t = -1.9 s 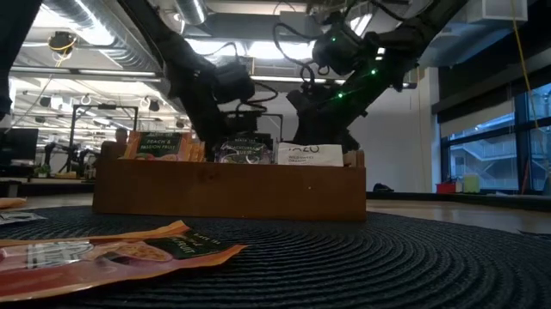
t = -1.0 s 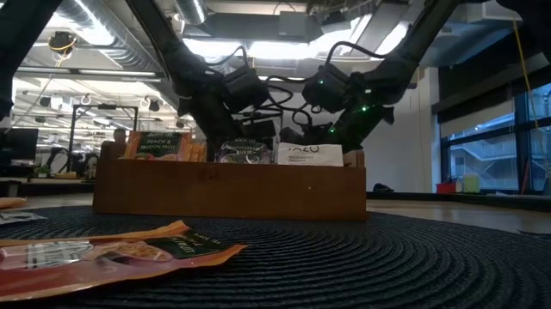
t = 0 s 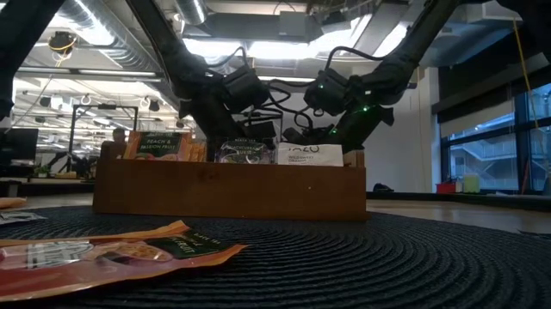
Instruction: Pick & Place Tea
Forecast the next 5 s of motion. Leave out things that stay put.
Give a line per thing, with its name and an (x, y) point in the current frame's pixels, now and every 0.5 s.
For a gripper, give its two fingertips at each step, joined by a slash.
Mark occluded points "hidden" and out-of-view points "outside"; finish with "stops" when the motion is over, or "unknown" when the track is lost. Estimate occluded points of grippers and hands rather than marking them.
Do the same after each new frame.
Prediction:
dark purple blackcurrant tea packet: hidden hidden hidden (309, 135) (319, 106) (317, 100) (311, 90) (302, 93) (272, 65) (230, 12) (207, 4)
robot's left gripper: (267, 199)/(269, 199) (272, 206)/(275, 206) (267, 157)/(267, 157) (270, 136)/(269, 139) (258, 132)/(257, 130) (291, 97)/(290, 94) (295, 90)/(295, 86) (294, 90)/(294, 90) (242, 64)/(242, 63) (199, 9)/(199, 8) (198, 3)/(197, 2)
robot's right gripper: (295, 207)/(305, 213) (300, 210)/(302, 211) (309, 168)/(310, 168) (311, 107)/(311, 107) (327, 89)/(327, 89) (328, 84)/(328, 84) (319, 72)/(319, 72) (318, 69)/(319, 72) (320, 61)/(324, 70) (252, 3)/(261, 15) outside/(232, 2)

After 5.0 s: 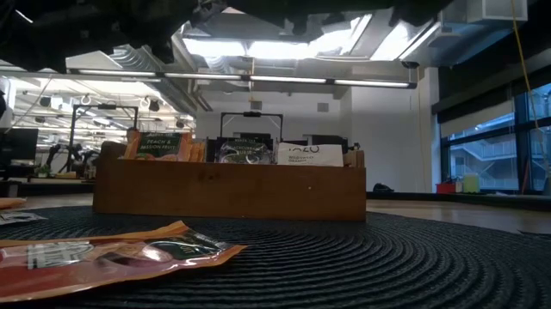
dark purple blackcurrant tea packet: (207, 4) (205, 9) (223, 54) (239, 109) (248, 148) (240, 167) stops
robot's left gripper: (198, 3)/(197, 2) (202, 12)/(201, 9) (198, 86)/(192, 79) (191, 93)/(186, 84) (189, 93)/(184, 84) (186, 102)/(180, 94) (129, 139)/(126, 133) (28, 167)/(34, 162) outside (14, 206)/(12, 209) (143, 193)/(136, 198)
robot's right gripper: outside/(232, 2) (227, 4)/(228, 5) (256, 65)/(256, 65) (269, 108)/(269, 108) (268, 137)/(268, 138) (267, 136)/(268, 139) (266, 136)/(268, 139) (281, 149)/(282, 152) (281, 149)/(282, 151) (282, 143)/(283, 144) (286, 127)/(288, 127)

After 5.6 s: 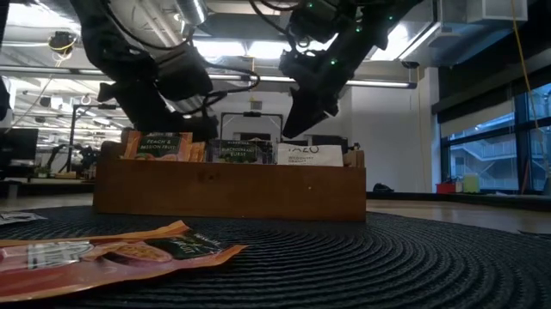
robot's left gripper: (204, 195)/(198, 203) (193, 152)/(189, 156) (176, 180)/(179, 180) (180, 204)/(181, 207) (202, 196)/(201, 200) (214, 193)/(212, 196) (204, 187)/(203, 191) (210, 207)/(209, 210) (211, 207)/(210, 210) (211, 208)/(210, 210) (211, 203)/(210, 205)
robot's right gripper: (284, 135)/(288, 136) (287, 137)/(290, 139) (284, 135)/(288, 137) (284, 135)/(288, 137) (268, 146)/(274, 150) (241, 173)/(255, 183) (231, 188)/(249, 200) (233, 191)/(251, 203) (227, 188)/(237, 196) (223, 182)/(231, 191) (231, 188)/(231, 189)

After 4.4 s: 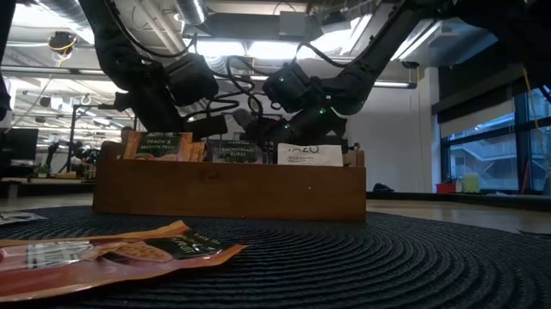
white and orange Tazo tea packet: hidden hidden (253, 130) (281, 70) (305, 137) (314, 162) (315, 167) (314, 168) (314, 169) (316, 163) (320, 160)
robot's left gripper: (211, 208)/(210, 210) (211, 207)/(211, 209) (202, 143)/(202, 142) (195, 112)/(194, 110) (195, 109)/(194, 107) stops
robot's right gripper: (221, 181)/(228, 189) (228, 187)/(231, 190) (254, 125)/(254, 126) (283, 53)/(283, 54) (315, 127)/(315, 127) (313, 162)/(313, 160) (316, 152)/(314, 145) (326, 134)/(326, 127) (326, 139)/(323, 136) (323, 142)/(314, 142) (344, 137)/(328, 145)

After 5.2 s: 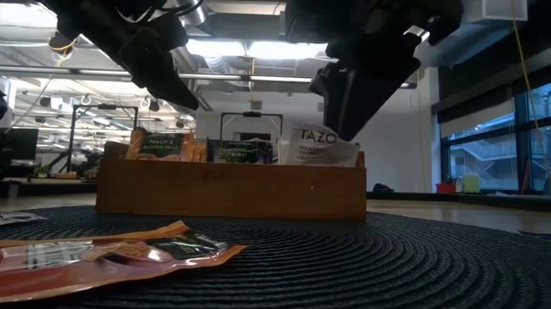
white and orange Tazo tea packet: (320, 160) (319, 161) (317, 162) (315, 163) (312, 165) stops
robot's left gripper: (197, 108)/(196, 105) (197, 108)/(196, 105) (197, 107)/(196, 105) (197, 107)/(196, 105) (197, 107)/(196, 105) (192, 102)/(189, 98) (204, 54)/(197, 48) (202, 56)/(196, 48) (219, 67)/(214, 61) (233, 78)/(229, 73) (233, 78)/(229, 73)
robot's right gripper: (345, 136)/(329, 145) (334, 142)/(325, 147) (337, 147)/(336, 148) (326, 146)/(325, 146) (333, 142)/(328, 141) (378, 125)/(374, 122) (505, 161)/(495, 161) (500, 169)/(499, 170) (498, 161)/(490, 171) (503, 166)/(478, 173) (523, 139)/(500, 162)

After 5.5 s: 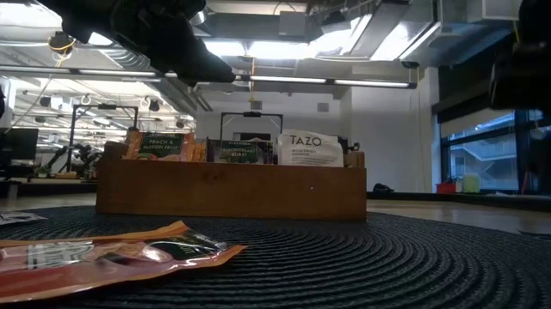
dark purple blackcurrant tea packet: (544, 234) (544, 234) (544, 234) (544, 234) (544, 234) (544, 234) (546, 234) (547, 234) (546, 232) (511, 205) (461, 169)
robot's left gripper: (233, 78)/(229, 72) (233, 78)/(229, 73) (232, 80)/(228, 75) (233, 79)/(229, 73) (320, 35)/(311, 26) (506, 52)/(506, 39) outside outside outside (425, 37)/(426, 29) (254, 2)/outside
robot's right gripper: outside outside outside outside outside outside outside outside outside outside (456, 68)/(456, 68)

